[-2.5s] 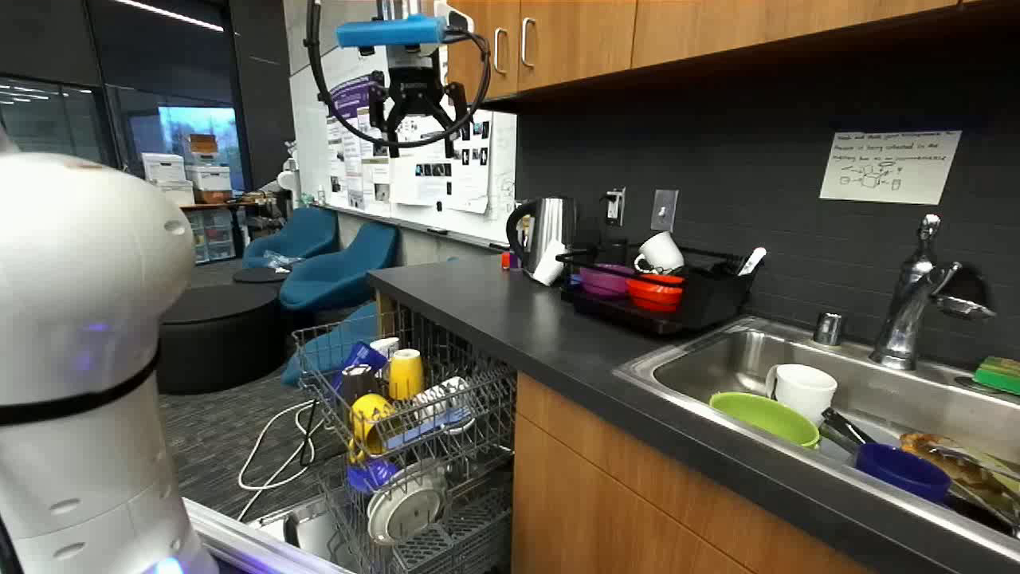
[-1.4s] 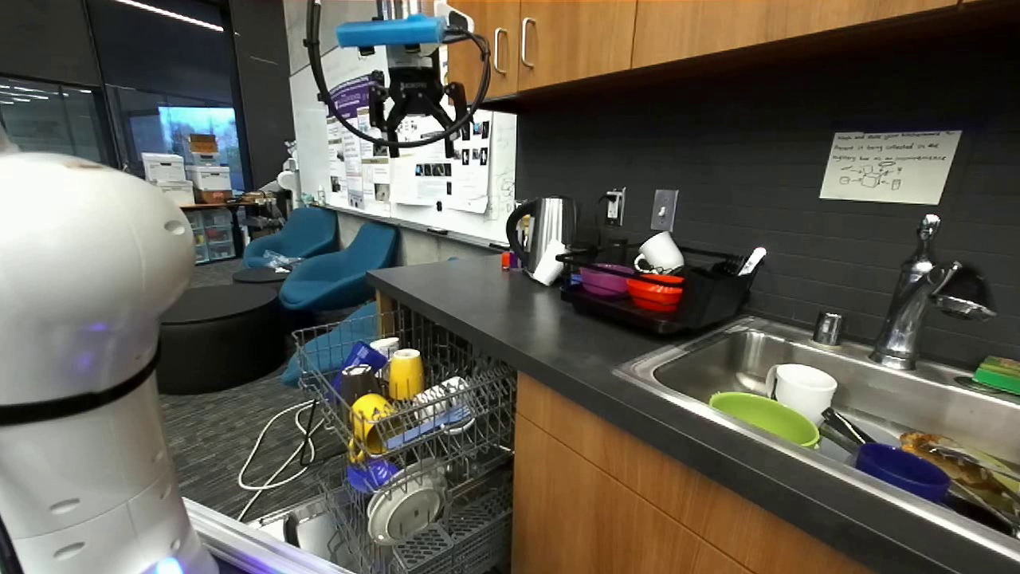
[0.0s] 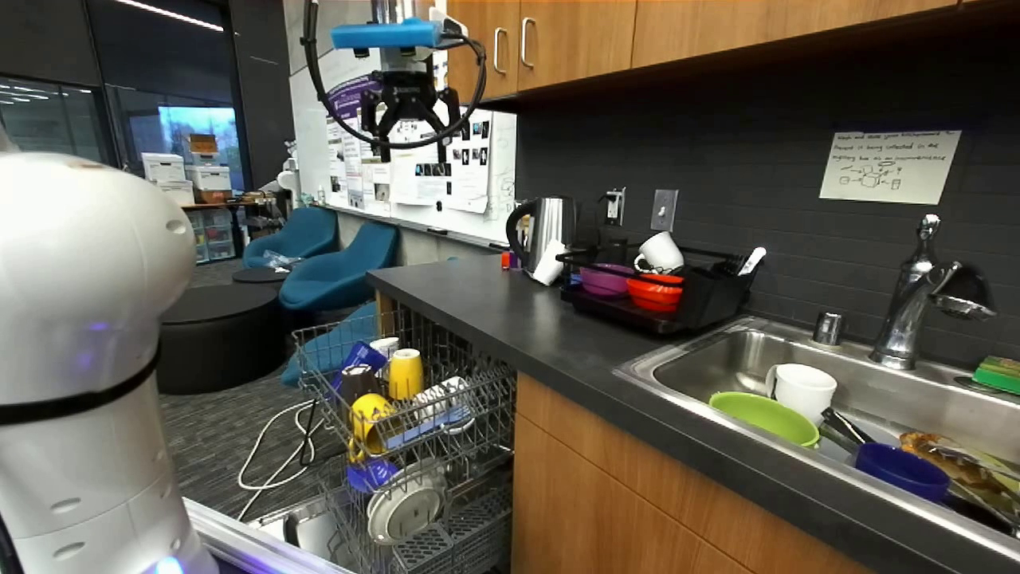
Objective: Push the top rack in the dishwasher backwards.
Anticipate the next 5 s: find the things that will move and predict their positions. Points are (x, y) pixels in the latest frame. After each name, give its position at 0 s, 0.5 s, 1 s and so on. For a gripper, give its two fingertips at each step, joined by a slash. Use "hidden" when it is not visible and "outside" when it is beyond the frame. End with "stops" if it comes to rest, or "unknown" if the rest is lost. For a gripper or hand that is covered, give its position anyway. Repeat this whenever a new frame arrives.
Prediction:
gripper: (441, 165)/(390, 164) (380, 181)/(323, 178) (311, 233)/(248, 224) (260, 293)/(193, 288) (244, 327)/(177, 328) (249, 336)/(184, 340) (249, 337)/(184, 341) (247, 337)/(182, 341) (190, 372)/(122, 380) (148, 410)/(80, 427) (173, 396)/(117, 417)

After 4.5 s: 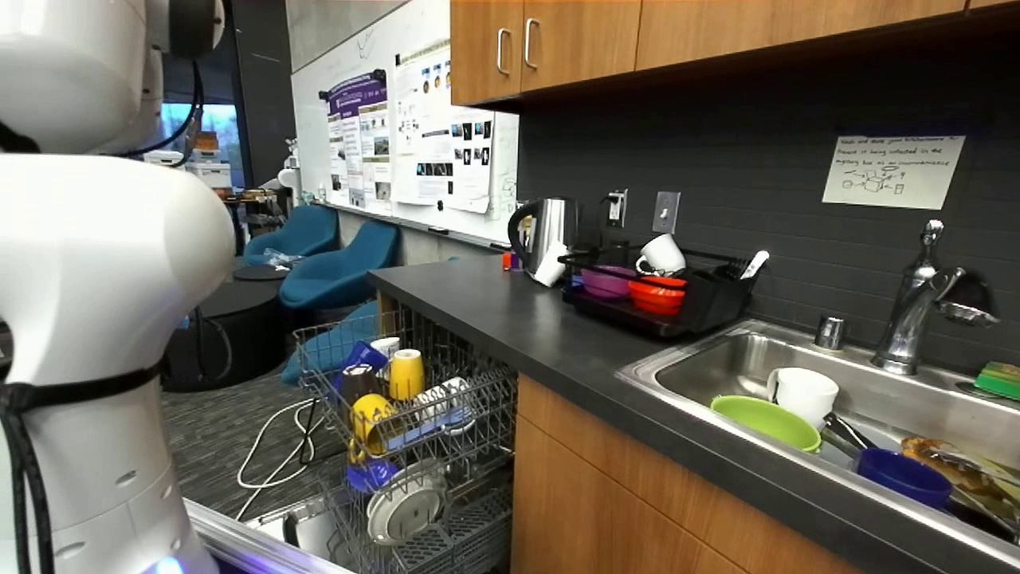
grey wire dishwasher rack with mugs: (410, 386) (410, 386) (410, 386) (410, 386) (410, 386) (410, 386) (411, 386) (416, 385) (426, 383) (440, 380) (454, 377)
gripper: (149, 410)/(82, 427) (175, 395)/(119, 416) (214, 389)/(165, 411) (252, 386)/(206, 409) (286, 390)/(242, 412) (298, 389)/(254, 410) (323, 383)/(280, 402) (328, 382)/(286, 400) (343, 376)/(304, 395) (360, 371)/(328, 397) (372, 358)/(347, 388)

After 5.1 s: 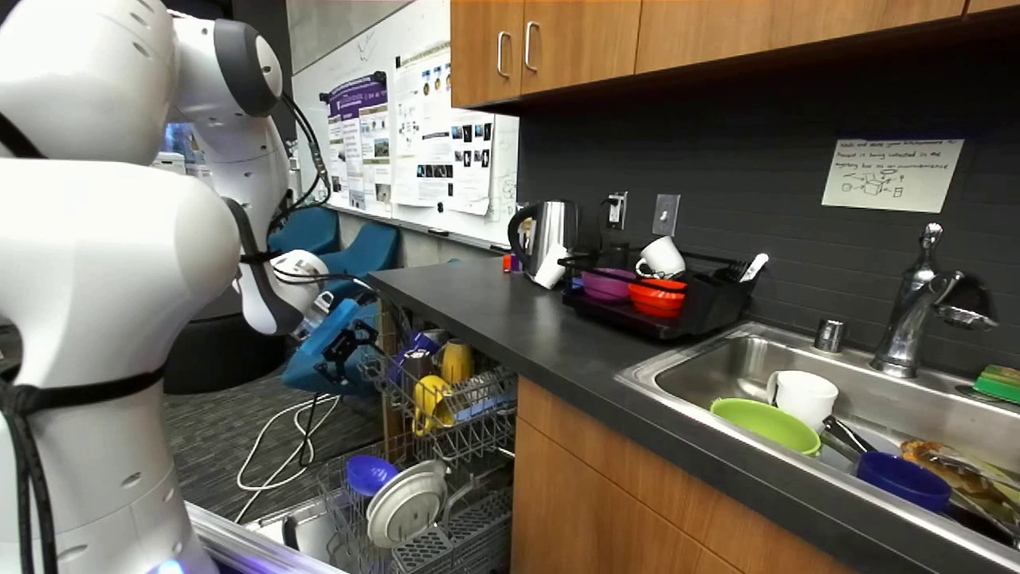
grey wire dishwasher rack with mugs: (457, 376) (472, 371) (472, 371) (472, 371) (472, 371) (472, 371) (472, 371) (473, 371) stops
gripper: (383, 351)/(359, 381) (414, 330)/(393, 360) (374, 364)/(347, 393) (367, 366)/(339, 395) (378, 365)/(351, 395) (392, 369)/(366, 398) (408, 349)/(385, 377) (426, 335)/(404, 364) (430, 347)/(409, 377) (437, 341)/(418, 371) (444, 339)/(426, 369)

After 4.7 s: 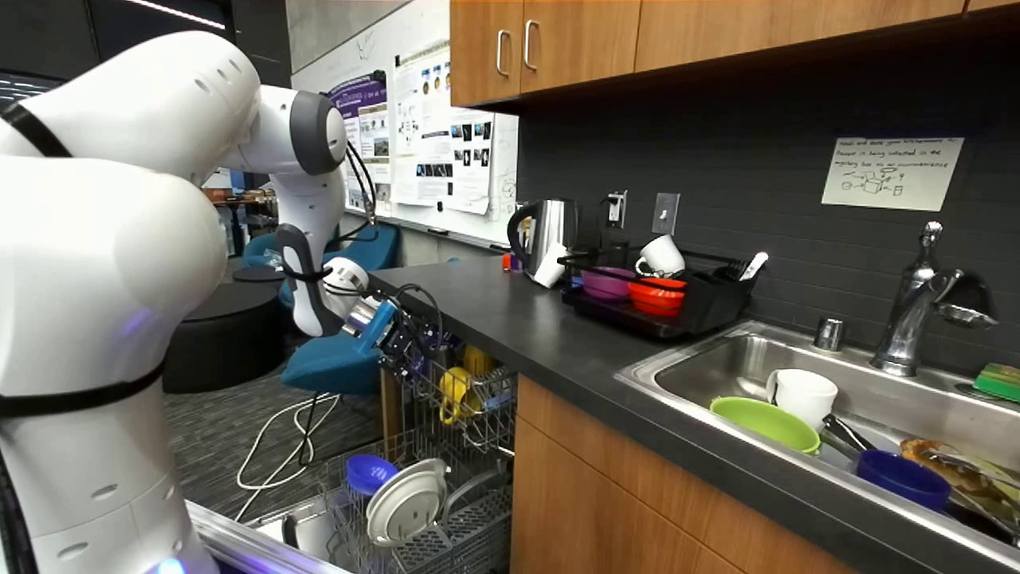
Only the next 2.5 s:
gripper: (440, 340)/(421, 370) (448, 340)/(430, 370) (450, 342)/(430, 371) (419, 327)/(400, 356) (358, 315)/(340, 347) (302, 341)/(268, 372)

